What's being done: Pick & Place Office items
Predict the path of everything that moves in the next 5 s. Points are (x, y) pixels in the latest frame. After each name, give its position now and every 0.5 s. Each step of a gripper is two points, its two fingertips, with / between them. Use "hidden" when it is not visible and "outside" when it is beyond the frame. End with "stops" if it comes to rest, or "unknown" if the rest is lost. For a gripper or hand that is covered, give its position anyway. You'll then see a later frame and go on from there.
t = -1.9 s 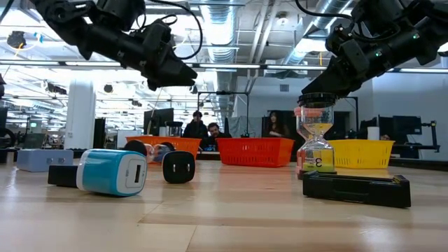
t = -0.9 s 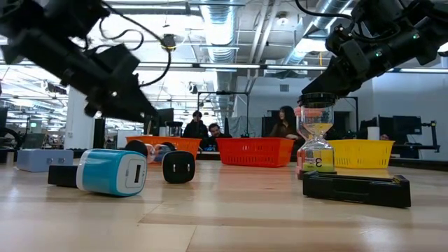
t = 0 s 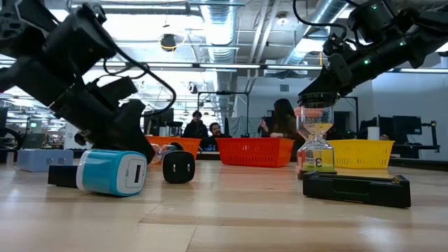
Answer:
black-capped hourglass with purple sand: (158, 153) (159, 153) (162, 153) (168, 153) (165, 153) (162, 153) (165, 153) (163, 153) (157, 153) (155, 148) (164, 120)
robot's left gripper: (141, 155)/(153, 154) (142, 159)/(155, 158) (145, 158)/(153, 157) (156, 147)/(174, 142) (184, 115)/(201, 107) (172, 116)/(190, 113) (157, 142)/(178, 140) (149, 149)/(170, 147) (131, 161)/(151, 160) (136, 155)/(154, 153) (158, 109)/(173, 104)

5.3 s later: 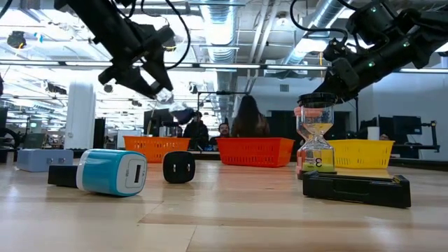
black-capped hourglass with purple sand: (170, 104) (147, 112) (138, 120) (137, 126) (141, 132) (138, 136) stops
robot's left gripper: (156, 97)/(169, 90) (136, 102)/(149, 98) (125, 111)/(138, 108) (122, 121)/(135, 117) (121, 126)/(134, 124) (126, 125)/(138, 124) (124, 127)/(135, 127) (123, 126)/(136, 127) (129, 90)/(142, 85) (149, 50)/(156, 39) (164, 72)/(165, 62)
robot's right gripper: (302, 104)/(305, 107) (303, 104)/(305, 107) (303, 104)/(305, 107) (303, 104)/(305, 107) (303, 104)/(305, 107) (303, 104)/(305, 107) (303, 104)/(305, 107) (305, 109)/(307, 111) (303, 105)/(305, 108) (302, 104)/(306, 109) (295, 82)/(297, 90)

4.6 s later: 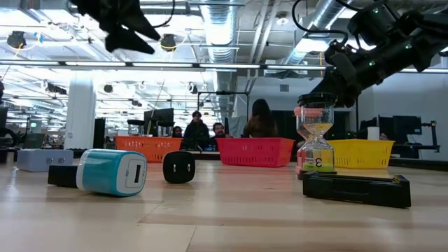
robot's left gripper: (155, 53)/(160, 42) (164, 74)/(165, 63) (168, 69)/(170, 58) (164, 25)/outside (188, 38)/(181, 15) (189, 44)/(180, 24) stops
robot's right gripper: (301, 102)/(305, 108) (295, 79)/(296, 87) (309, 60)/(305, 78) (325, 8)/(314, 33) (386, 12)/(365, 47) (348, 48)/(346, 73) (345, 62)/(340, 87) (339, 64)/(335, 92) (338, 103)/(341, 115) (353, 163)/(357, 163) (351, 170)/(358, 169)

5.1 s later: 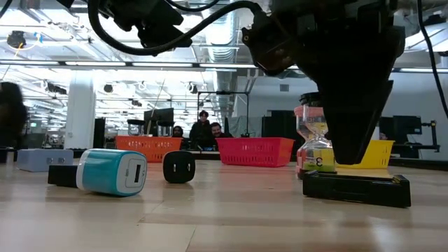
long black battery holder: (356, 189) (364, 186) (368, 185) (358, 185) (318, 183) (318, 183) (318, 183) (318, 183) (318, 183) (316, 183) (320, 183)
black-capped hourglass with yellow sand: (318, 136) (303, 150) (295, 158) stops
robot's right gripper: (355, 170)/(361, 169) (382, 177)/(387, 178) (388, 180)/(387, 174) (377, 177)/(379, 170) (391, 219)/(390, 200) (378, 194)/(369, 180) (388, 171)/(363, 162) (409, 171)/(357, 163) (354, 169)/(299, 157) (345, 164)/(290, 154) (357, 182)/(295, 172)

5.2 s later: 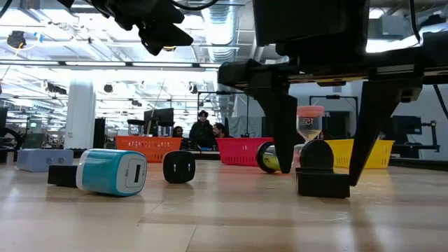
long black battery holder: (323, 183) (315, 182) (314, 181) (317, 181) (327, 181) (342, 174) (339, 153) (349, 126) (331, 99) (303, 84) (276, 93)
robot's left gripper: (191, 41)/(182, 21) (191, 41)/(182, 21) (191, 41)/(182, 21) (191, 41)/(182, 21) (191, 41)/(182, 21) (191, 41)/(182, 21) (191, 41)/(182, 21) (191, 40)/(182, 21) (188, 36)/(178, 17) (153, 27)/(147, 13) (150, 28)/(143, 13)
robot's right gripper: (350, 183)/(289, 172) (312, 190)/(263, 177) (313, 187)/(270, 178) (308, 190)/(283, 184) (321, 205)/(294, 198) (330, 162)/(302, 162) (322, 150)/(303, 152) (335, 133)/(316, 137) (314, 91)/(300, 96) (289, 70)/(281, 73) (260, 91)/(259, 92)

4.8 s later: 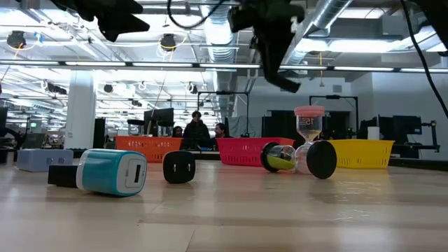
long black battery holder: (283, 82) (267, 110) (257, 133) (257, 142) hidden hidden hidden hidden hidden hidden hidden
teal and white USB charger: (112, 172) (112, 172) (112, 172) (112, 172) (112, 172) (112, 172) (112, 172) (112, 172) (112, 172) (116, 172) (122, 171)
robot's left gripper: (149, 27)/(143, 12) (150, 29)/(143, 13) (150, 29)/(143, 13) (150, 28)/(144, 11) (150, 27)/(144, 11) (152, 33)/(148, 19) (155, 29)/(151, 15) (173, 37)/(160, 16) (176, 89)/(155, 68) (141, 153)/(102, 137) (136, 185)/(101, 180)
robot's right gripper: (272, 76)/(268, 78) (252, 107)/(252, 108) (257, 130)/(257, 132) (257, 131)/(256, 134) (261, 81)/(258, 88) (286, 38)/(278, 51) (314, 19)/(302, 39) outside/(329, 22) (356, 2)/(339, 23) (340, 13)/(326, 32) (319, 26)/(310, 41)

